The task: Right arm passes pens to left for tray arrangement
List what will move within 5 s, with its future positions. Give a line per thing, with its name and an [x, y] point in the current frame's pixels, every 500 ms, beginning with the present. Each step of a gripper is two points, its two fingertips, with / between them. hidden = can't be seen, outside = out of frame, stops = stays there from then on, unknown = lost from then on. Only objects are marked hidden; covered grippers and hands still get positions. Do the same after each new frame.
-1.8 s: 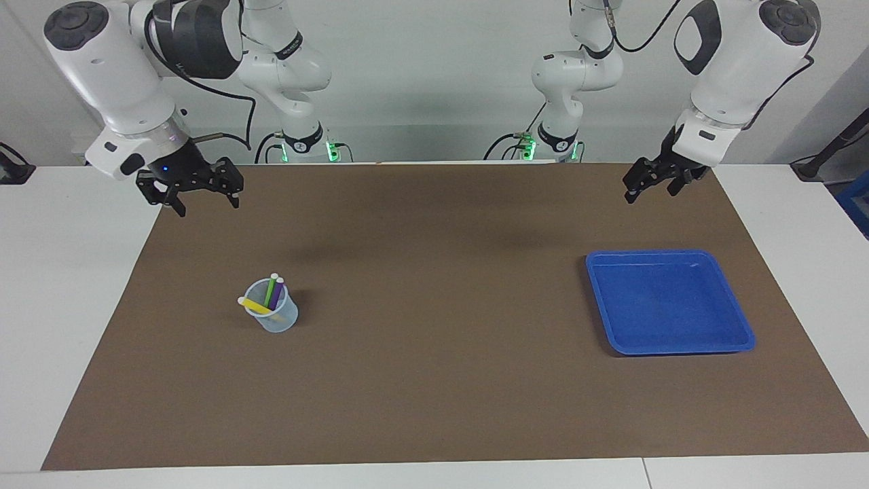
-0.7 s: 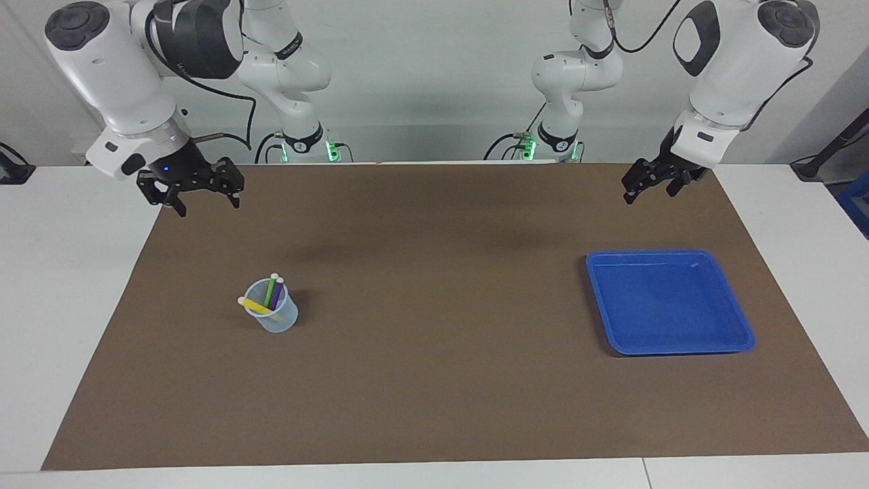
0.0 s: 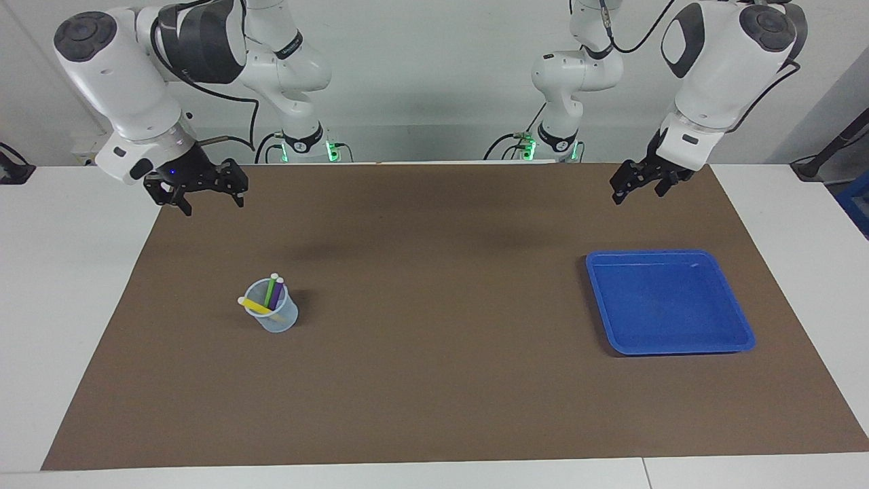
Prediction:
robot's left gripper: [619, 200]/[658, 193] [605, 203]/[639, 189] [596, 207]/[622, 184] [585, 212]/[603, 186] [581, 230]/[583, 200] [570, 244]/[561, 214] [562, 248]/[552, 218] [543, 250]/[531, 221] stops
robot's right gripper: [192, 212]/[240, 204] [192, 211]/[240, 202] [179, 209]/[228, 194] [189, 219]/[237, 202] [198, 282]/[241, 262] [217, 303]/[250, 288] [224, 307]/[250, 295] [230, 312]/[253, 301] [234, 311]/[254, 302] [241, 310]/[256, 303] [244, 308]/[255, 303]

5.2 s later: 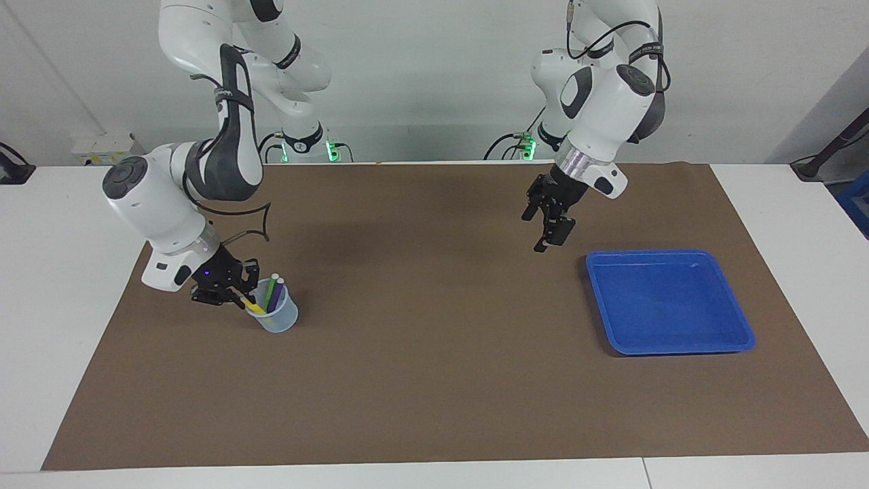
yellow pen: [259, 311] [261, 282] [264, 254] [300, 234] [366, 230] [406, 230] [412, 231] stops
robot's left gripper: [539, 251]/[526, 222] [539, 251]/[525, 222] [533, 249]/[519, 220] [520, 245]/[504, 215] [488, 236]/[470, 207] [462, 234]/[441, 208] [433, 237]/[413, 212] [419, 248]/[399, 222] [417, 249]/[400, 226] [420, 250]/[407, 229] [414, 244]/[408, 233]
robot's right gripper: [244, 306]/[253, 302] [246, 298]/[254, 294] [233, 249]/[241, 245] [284, 218]/[293, 214] [346, 217]/[355, 214] [394, 218]/[402, 215] stops

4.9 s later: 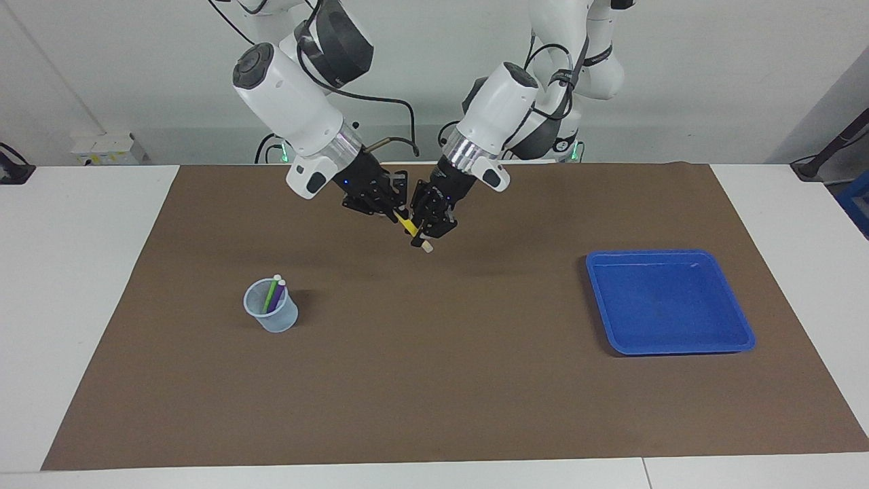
yellow pen: [413, 231] [413, 230] [422, 230] [450, 232] [501, 234] [563, 231] [600, 233] [642, 244] [640, 265] [639, 286] [630, 301]
robot's left gripper: [415, 246]/[408, 234] [412, 237]/[409, 231] [414, 237]/[412, 231] [449, 244]/[448, 238] [499, 244]/[500, 239] [564, 238]/[567, 235] [595, 239]/[600, 237] [641, 250]/[647, 249] [637, 282]/[644, 281] [633, 295]/[640, 294] [627, 307]/[633, 307]
robot's right gripper: [398, 219]/[406, 217] [398, 219]/[406, 216] [399, 218]/[407, 215] [355, 230]/[380, 221] [283, 251]/[313, 241] [256, 276]/[287, 265] [272, 287]/[301, 275] [273, 290]/[299, 279] [275, 289]/[295, 280] [277, 289]/[293, 281] [277, 288]/[288, 283]

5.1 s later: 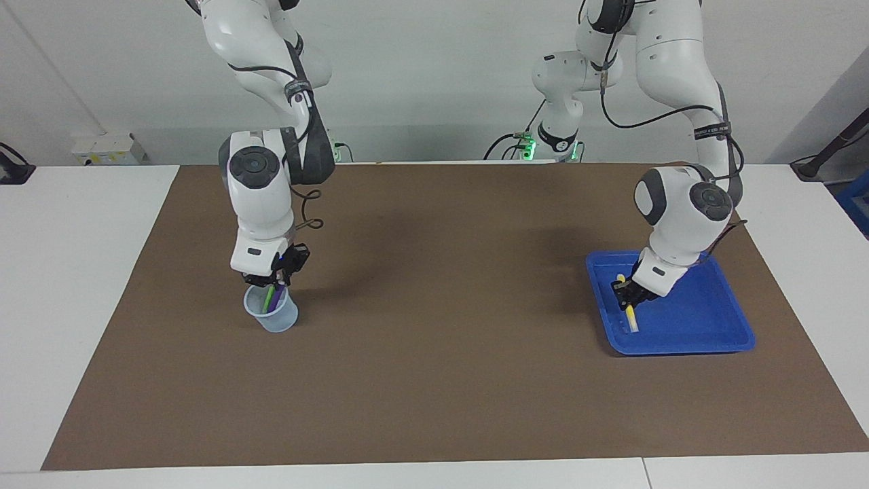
purple pen: [274, 303] [273, 303] [256, 285] [262, 257] [290, 233] [337, 230] [393, 232] [406, 231] stops
robot's left gripper: [623, 309]/[630, 308] [619, 310]/[626, 309] [613, 308]/[627, 307] [619, 305]/[635, 303] [618, 301]/[632, 297] [582, 298]/[594, 285] [550, 281]/[552, 258] [507, 271]/[501, 237] [457, 259]/[443, 223] [414, 246]/[402, 212] [410, 244]/[400, 217]
robot's right gripper: [277, 288]/[287, 283] [273, 287]/[282, 284] [253, 269]/[261, 266] [249, 234]/[258, 230] [276, 214]/[285, 210] [321, 210]/[329, 207] [377, 211]/[384, 209] [392, 209]/[400, 208] stops

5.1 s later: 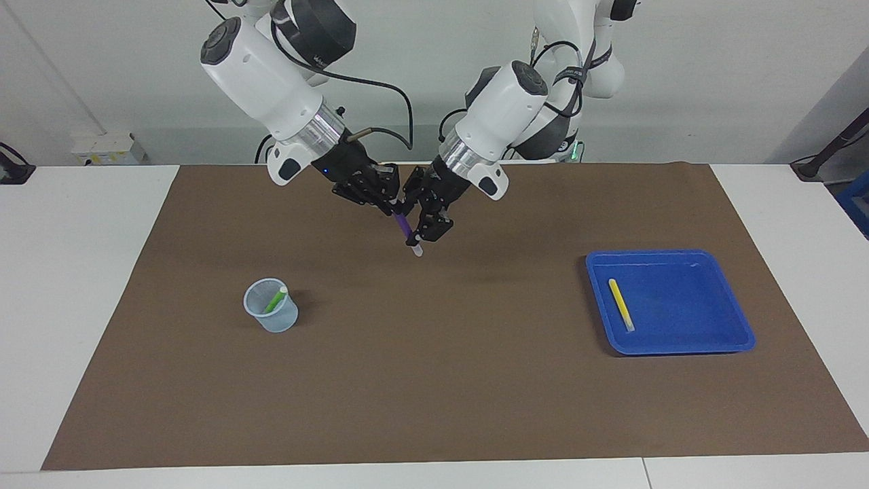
purple pen: [406, 231] [407, 229] [407, 225] [408, 224] [412, 226] [422, 227] [459, 230] [522, 235] [585, 244] [637, 259] [653, 281]
robot's left gripper: [410, 244]/[399, 218] [409, 244]/[400, 222] [406, 239]/[403, 232] [408, 239]/[405, 233] [413, 241]/[411, 235] [417, 240]/[416, 234] [449, 242]/[451, 237] [509, 245]/[513, 240] [577, 253]/[583, 250] [630, 268]/[637, 266] [648, 290]/[654, 289]
robot's right gripper: [392, 212]/[400, 210] [392, 212]/[400, 210] [392, 212]/[400, 211] [393, 212]/[400, 211] [388, 213]/[402, 210] [345, 226]/[380, 218] [269, 249]/[307, 238] [263, 278]/[300, 268] [265, 293]/[300, 283] [272, 295]/[303, 286] [276, 295]/[294, 289]

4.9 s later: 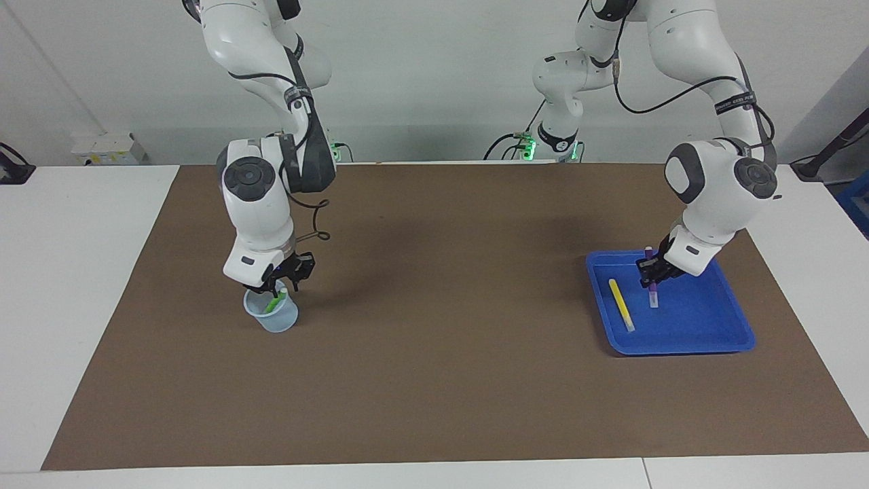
purple pen: [652, 277] [656, 296] [656, 299] [648, 300] stops
green pen: [270, 306] [270, 306] [271, 304] [265, 273] [267, 220] [310, 211] [369, 212] [410, 212] [421, 211] stops
robot's left gripper: [645, 286]/[652, 285] [649, 305]/[656, 304] [650, 308]/[657, 307] [638, 305]/[658, 303] [649, 302]/[671, 300] [637, 297]/[656, 292] [605, 281]/[617, 268] [550, 271]/[556, 248] [519, 262]/[510, 224] [467, 247]/[451, 210] [457, 241]/[436, 204]
robot's right gripper: [276, 295]/[295, 289] [278, 294]/[290, 290] [274, 292]/[284, 289] [260, 261]/[269, 259] [257, 209]/[266, 206] [293, 200]/[301, 197] [349, 203]/[356, 201] [398, 202]/[404, 202] stops

